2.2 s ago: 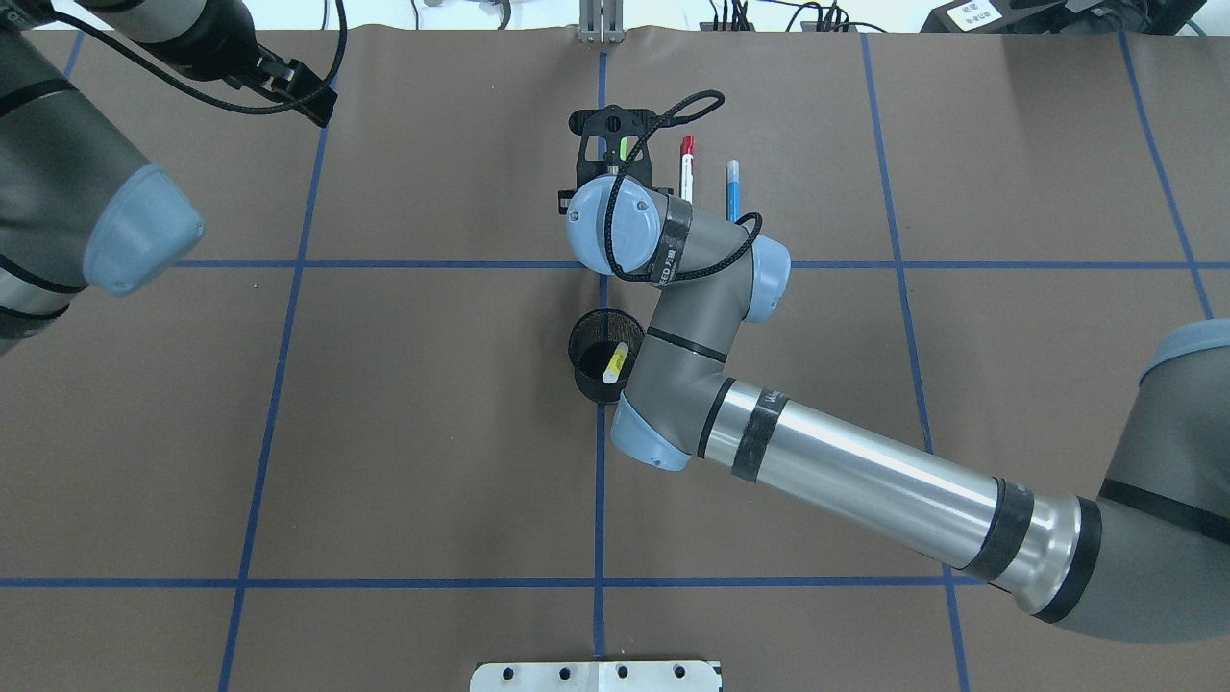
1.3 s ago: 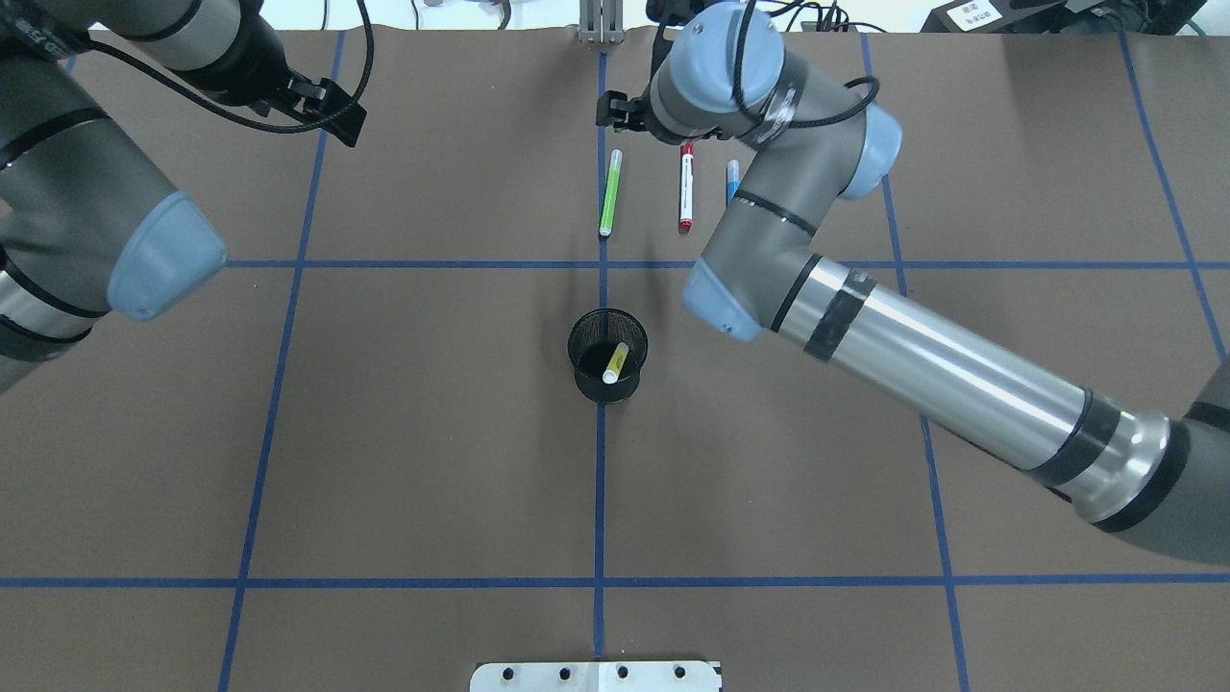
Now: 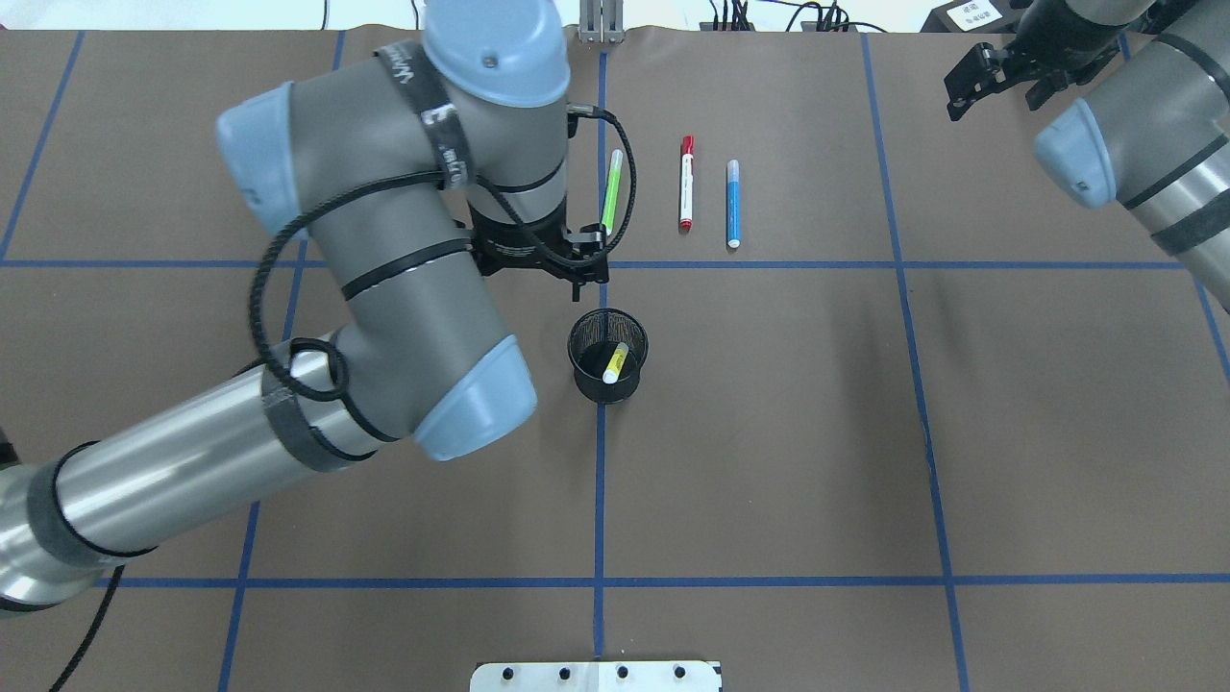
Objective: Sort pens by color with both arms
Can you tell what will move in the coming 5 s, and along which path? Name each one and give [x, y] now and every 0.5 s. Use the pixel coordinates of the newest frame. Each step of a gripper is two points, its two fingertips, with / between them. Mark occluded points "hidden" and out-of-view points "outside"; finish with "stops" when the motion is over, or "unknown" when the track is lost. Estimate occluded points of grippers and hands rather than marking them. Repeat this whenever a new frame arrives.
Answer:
yellow marker pen: [615, 363] hidden hidden hidden hidden hidden hidden hidden hidden [631, 324] [609, 250]
robot's left gripper: [480, 288]/[567, 292] [562, 329]/[636, 335] [589, 351]/[629, 355] [591, 355]/[633, 359] [594, 367]/[634, 372] [594, 371]/[630, 375] [595, 374]/[625, 377] [604, 375]/[619, 376] [617, 364]/[632, 366] [622, 331]/[639, 332] [588, 253]/[605, 254]
robot's right gripper: [950, 115]/[1023, 105] [979, 124]/[1051, 111] stops

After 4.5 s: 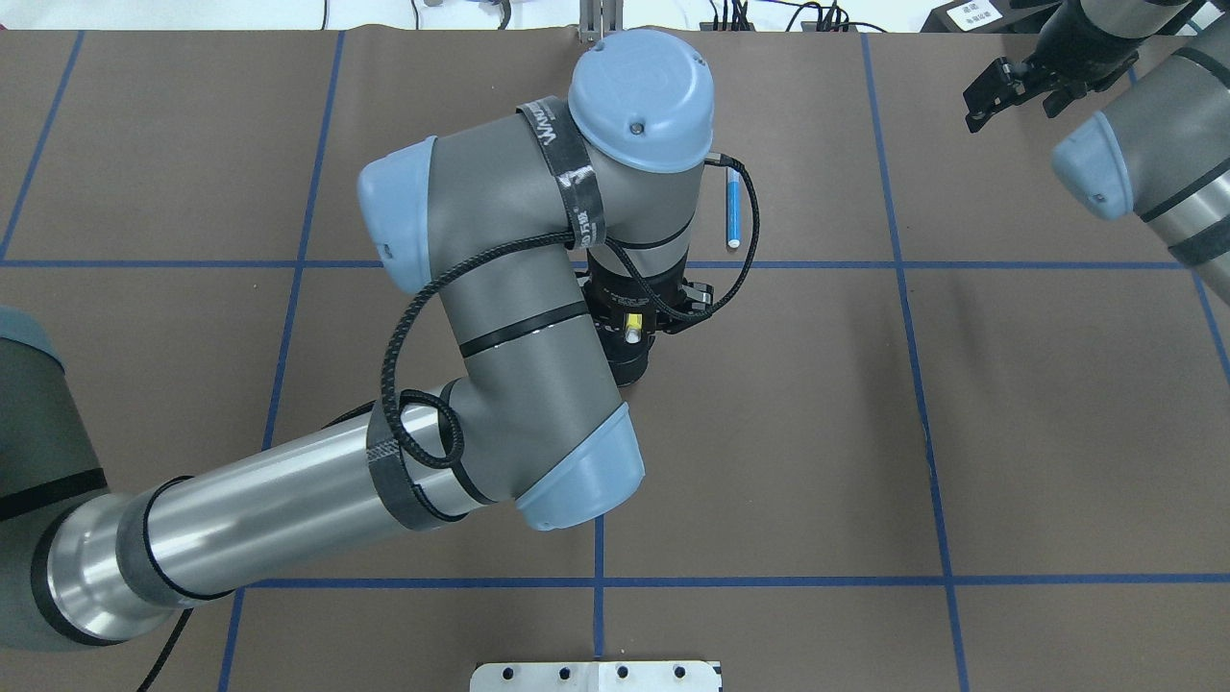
yellow marker pen: [632, 327] [610, 253] [587, 179] [569, 124] [570, 148] [571, 162] stops
robot's left gripper: [623, 332]/[640, 334] [590, 256]/[607, 257] [555, 181]/[570, 182] [554, 139]/[567, 139] [551, 160]/[563, 160] [560, 185]/[573, 186] [545, 187]/[588, 191] [530, 173]/[595, 180] [448, 151]/[519, 167] [236, 104]/[308, 135] outside/[40, 119]
robot's right gripper: [971, 127]/[1043, 113] [974, 129]/[1045, 115] [984, 137]/[1055, 124] [995, 144]/[1065, 130] [996, 143]/[1067, 130] [997, 143]/[1068, 130] [997, 142]/[1068, 130] [1015, 137]/[1086, 126] [1108, 150]/[1179, 135] outside outside

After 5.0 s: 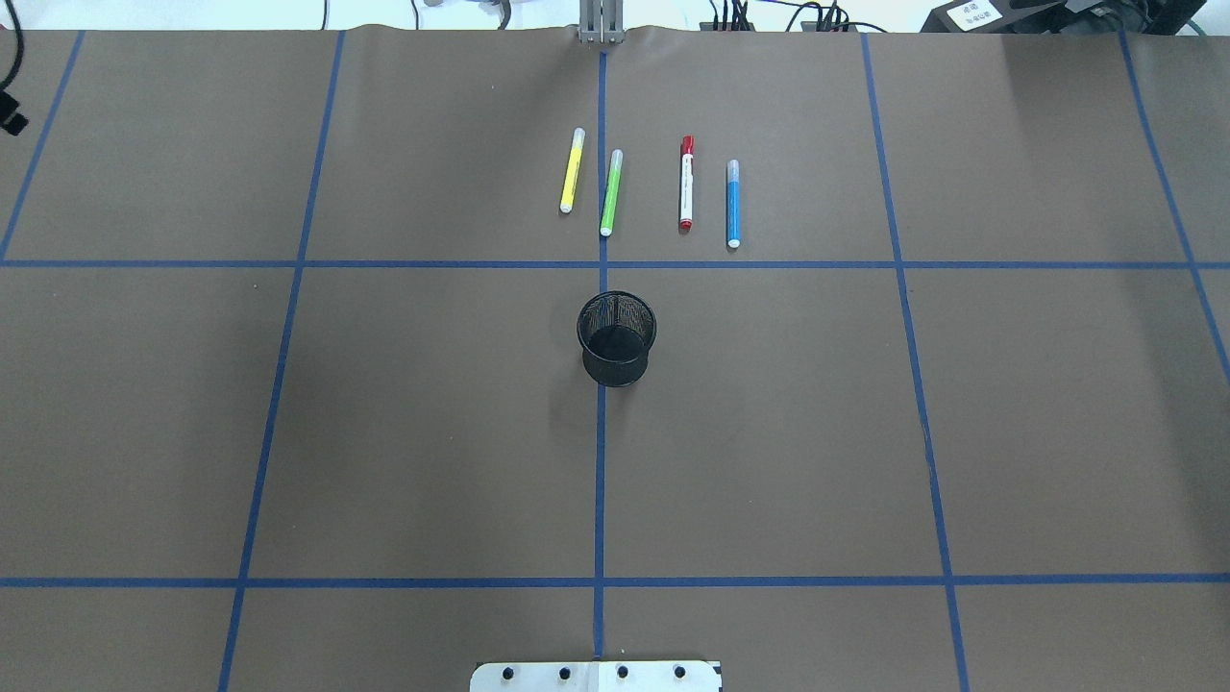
robot's left gripper: outside/[24, 124] outside outside outside outside outside outside outside outside stops

